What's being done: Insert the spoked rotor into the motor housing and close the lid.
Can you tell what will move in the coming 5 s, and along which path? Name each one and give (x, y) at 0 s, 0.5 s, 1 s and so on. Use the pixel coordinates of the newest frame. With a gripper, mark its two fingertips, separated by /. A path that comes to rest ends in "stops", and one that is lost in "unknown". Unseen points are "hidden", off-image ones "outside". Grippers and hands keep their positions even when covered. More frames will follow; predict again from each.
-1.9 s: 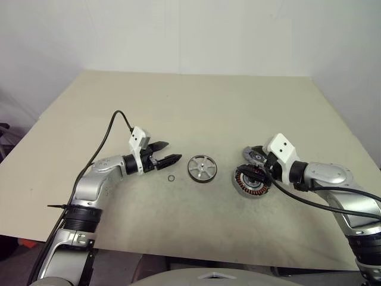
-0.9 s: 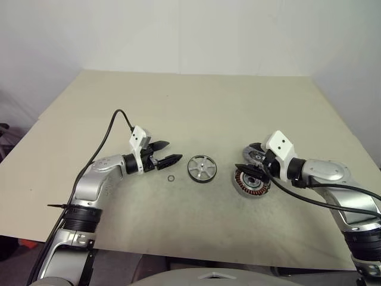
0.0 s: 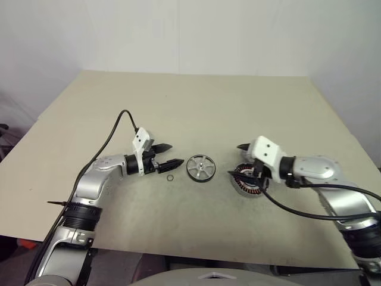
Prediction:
spoked rotor: (202, 169) (201, 169) (201, 169) (199, 169) (199, 162) (199, 155) (201, 148) stops
left gripper: (173, 146)/(184, 161) (170, 145)/(183, 159) (167, 146)/(179, 159) (165, 148)/(178, 161) stops
right gripper: (236, 147)/(227, 172) (205, 138)/(193, 157) (203, 148)/(191, 167) (207, 153)/(193, 172) (206, 148)/(193, 164) (206, 143)/(193, 156) (208, 136)/(196, 149) (213, 133)/(201, 147) (230, 145)/(218, 162) (246, 156)/(235, 178) (259, 158)/(251, 184)

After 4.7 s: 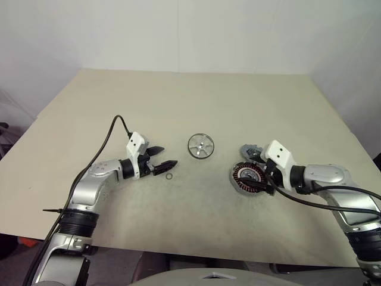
motor housing with copper coils: (248, 179) (248, 179) (248, 179) (243, 177) (238, 175) (223, 173) (216, 178) (209, 183) (208, 184) (210, 184) (212, 184)
grey motor lid: (256, 155) (256, 155) (255, 155) (251, 155) (247, 154) (229, 152) (223, 155) (225, 161) stops
left gripper: (164, 148)/(178, 161) (164, 149)/(177, 162) (164, 150)/(177, 163) (162, 150)/(176, 163) (161, 150)/(175, 163) (160, 151)/(174, 163) (159, 151)/(173, 164) (159, 151)/(173, 163) (160, 159)/(172, 174) (164, 161)/(174, 177) (168, 162)/(176, 177)
right gripper: (249, 158)/(238, 179) (262, 160)/(255, 187) (254, 172)/(254, 201) (247, 172)/(246, 196) (239, 173)/(238, 191) (225, 173)/(223, 188) (218, 178)/(217, 194) (215, 160)/(212, 190) (213, 147)/(201, 173) (214, 143)/(200, 168) (216, 143)/(203, 167)

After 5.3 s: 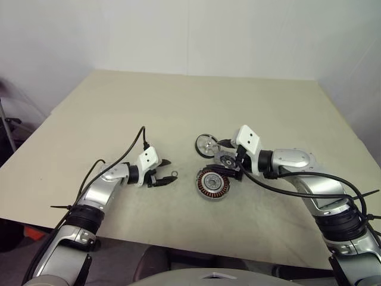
small ring washer: (174, 174) (176, 173) (176, 172) (178, 167) (191, 168) (204, 168) (211, 172) (212, 175) (212, 179) stops
left gripper: (171, 163)/(178, 178) (175, 167)/(179, 177) (176, 169)/(179, 175) (178, 165)/(180, 170) (191, 166)/(193, 170) (204, 166)/(206, 171) (211, 169)/(213, 175) (212, 170)/(213, 179) (213, 172)/(214, 183) (212, 162)/(213, 173) (199, 154)/(203, 164)
right gripper: (217, 143)/(205, 166) (217, 143)/(206, 166) (217, 142)/(205, 165) (221, 142)/(210, 166) (231, 155)/(220, 180) (241, 168)/(231, 194) (245, 172)/(235, 198) (244, 171)/(234, 196) (244, 169)/(233, 194) (239, 163)/(229, 189) (221, 157)/(212, 175)

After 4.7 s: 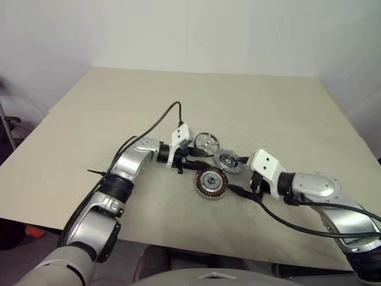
left gripper: (210, 155)/(212, 166) (192, 153)/(197, 162) (190, 153)/(196, 163) (189, 153)/(194, 162) (188, 152)/(193, 161) (187, 152)/(192, 161) (186, 152)/(191, 161) (189, 140)/(199, 146) (201, 138)/(203, 141) (205, 141)/(207, 143) (207, 139)/(208, 141)
right gripper: (236, 159)/(226, 186) (212, 155)/(202, 167) (210, 163)/(209, 166) (210, 177)/(208, 179) (211, 177)/(210, 179) (212, 170)/(211, 173) (214, 167)/(213, 170) (217, 161)/(215, 164) (221, 159)/(220, 161) stops

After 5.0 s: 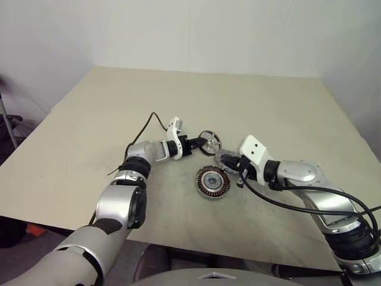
spoked rotor: (210, 143) (204, 141) (204, 142) (204, 142) (205, 142) (205, 141) (197, 139) (207, 162) (213, 172) (218, 177) (217, 180)
left gripper: (207, 139)/(208, 141) (188, 119)/(189, 120) (180, 127)/(180, 131) (193, 134)/(194, 137) (201, 138)/(200, 142) (199, 138)/(199, 140) (187, 137)/(188, 139) (198, 158)/(198, 161) (205, 166)/(205, 170) (209, 171)/(208, 175) (210, 167)/(207, 178)
right gripper: (221, 159)/(220, 161) (232, 163)/(231, 166) (239, 168)/(238, 170) (236, 166)/(235, 168) (234, 166)/(233, 167) (235, 165)/(233, 167) (243, 181)/(243, 184) (238, 186)/(238, 188) (239, 195)/(238, 197) stops

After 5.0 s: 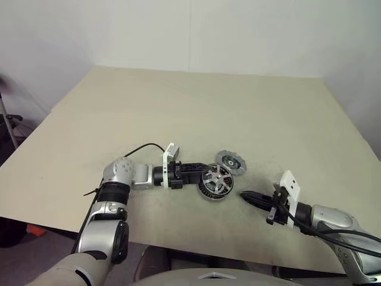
spoked rotor: (217, 180) (207, 180) (207, 180) (208, 181) (207, 181) (207, 181) (206, 180) (205, 179) (202, 179) (197, 172) (189, 166)
motor housing with copper coils: (214, 184) (207, 183) (207, 183) (208, 183) (207, 183) (207, 182) (206, 182) (205, 181) (202, 181) (197, 173) (189, 168)
grey motor lid: (231, 163) (237, 177) (237, 177) (238, 177) (237, 177) (236, 176) (235, 175) (234, 175) (231, 174) hidden hidden
left gripper: (210, 167)/(207, 178) (196, 155)/(192, 163) (192, 150)/(191, 154) (188, 148)/(187, 150) (189, 151)/(188, 153) (192, 157)/(192, 159) (190, 157)/(189, 159) (188, 157)/(187, 159) (185, 158)/(185, 160) (184, 157)/(183, 159) (182, 156)/(181, 158)
right gripper: (240, 192)/(239, 195) (240, 192)/(239, 194) (224, 170)/(223, 172) (215, 174)/(215, 177) (219, 178)/(218, 184) (224, 182)/(224, 196) (222, 187)/(224, 202) (214, 186)/(217, 200) (209, 188)/(211, 198) (202, 182)/(204, 189) (193, 176)/(194, 183)

